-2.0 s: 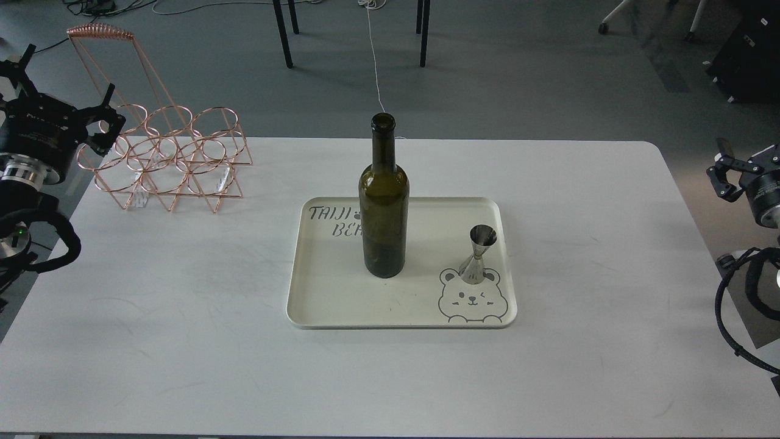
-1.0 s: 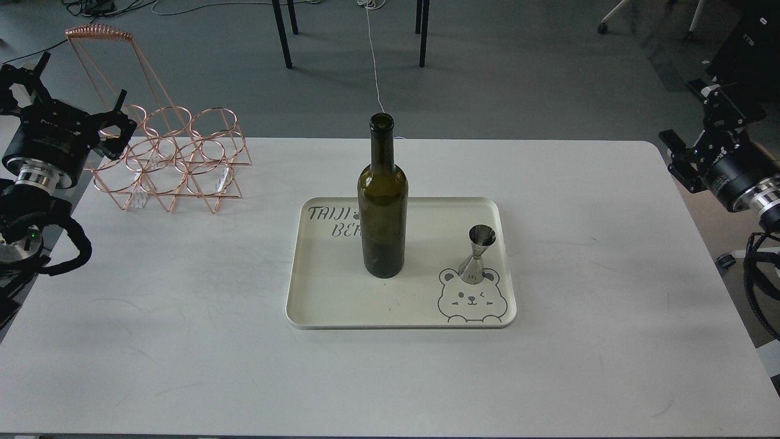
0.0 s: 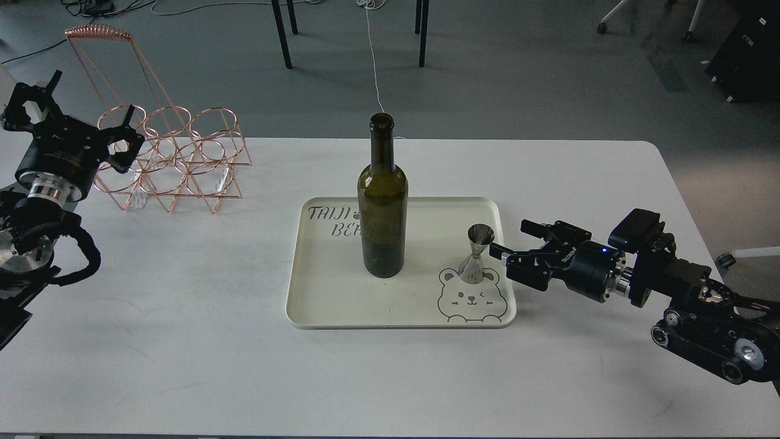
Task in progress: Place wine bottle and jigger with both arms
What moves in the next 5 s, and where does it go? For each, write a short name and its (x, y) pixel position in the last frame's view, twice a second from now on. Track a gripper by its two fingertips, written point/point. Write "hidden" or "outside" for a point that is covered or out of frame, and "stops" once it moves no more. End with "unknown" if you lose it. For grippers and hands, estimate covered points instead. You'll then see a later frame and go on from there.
steel jigger: (478, 254) (478, 254) (479, 250) (536, 240) (612, 227) (632, 241) (627, 248) stops
robot's left gripper: (64, 80)/(131, 109) (53, 73)/(122, 102) (45, 70)/(115, 100) (39, 67)/(111, 97) (37, 60)/(109, 90) (43, 58)/(114, 88) (39, 57)/(111, 87) (36, 56)/(109, 86) (17, 49)/(93, 81) (56, 0)/(125, 61) (196, 35)/(208, 87)
robot's right gripper: (491, 250)/(519, 229) (458, 259)/(480, 239) (464, 247)/(469, 242) (468, 232)/(470, 230) (585, 189)/(588, 187) (621, 228)/(627, 226) (605, 229)/(619, 225) (606, 235)/(630, 228) (653, 228)/(692, 218) (707, 59)/(733, 82) outside/(738, 34)

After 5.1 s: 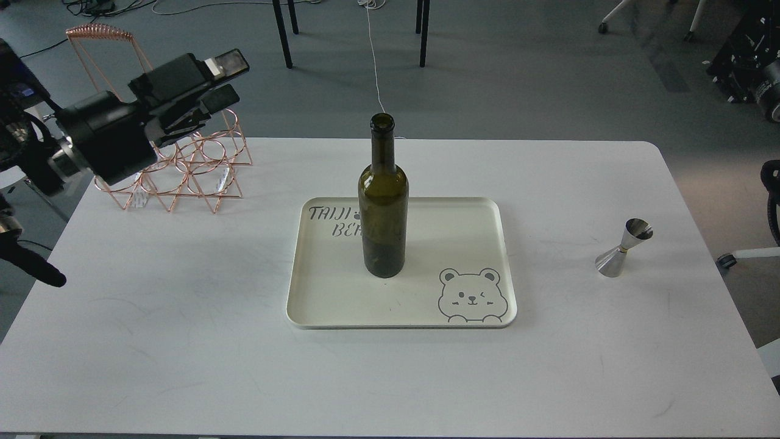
dark green wine bottle: (383, 207) (383, 207) (383, 207) (383, 207) (378, 199) (356, 157) (236, 76) (193, 79) (178, 86) (183, 106) (186, 122)
robot's left gripper: (241, 61)/(236, 95) (360, 169)/(326, 136) (399, 175)/(360, 146) (405, 160)/(379, 140) (399, 146)/(389, 139) (366, 97)/(359, 91) outside outside (163, 3)/(155, 1) (175, 33)/(163, 28) (180, 66)/(163, 61)
robot's right gripper: outside/(737, 33) outside/(709, 49) outside/(715, 48) outside/(715, 50) outside/(716, 49) outside/(718, 43) outside/(726, 36) stops

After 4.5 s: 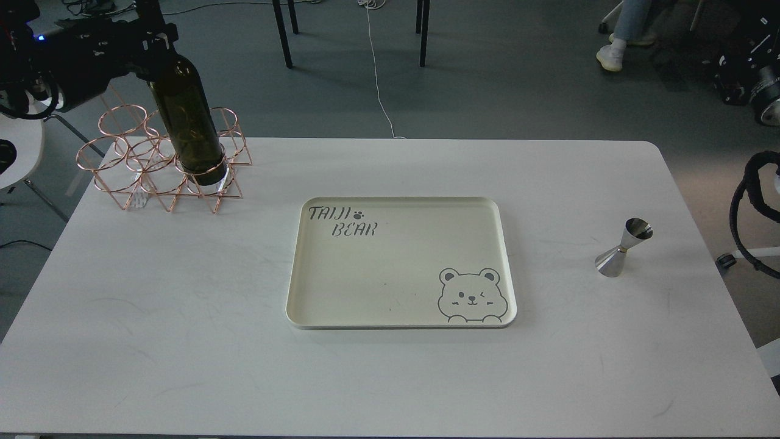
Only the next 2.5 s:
dark green wine bottle: (184, 107) (187, 124) (189, 139) stops
robot's left gripper: (178, 34)/(166, 30) (183, 71)/(162, 65) (190, 74)/(146, 65) outside outside/(34, 37) (7, 59)/(77, 93)
robot's right gripper: outside/(729, 36) outside/(729, 35) outside/(729, 35) outside/(737, 33) outside/(760, 51) outside/(751, 57)

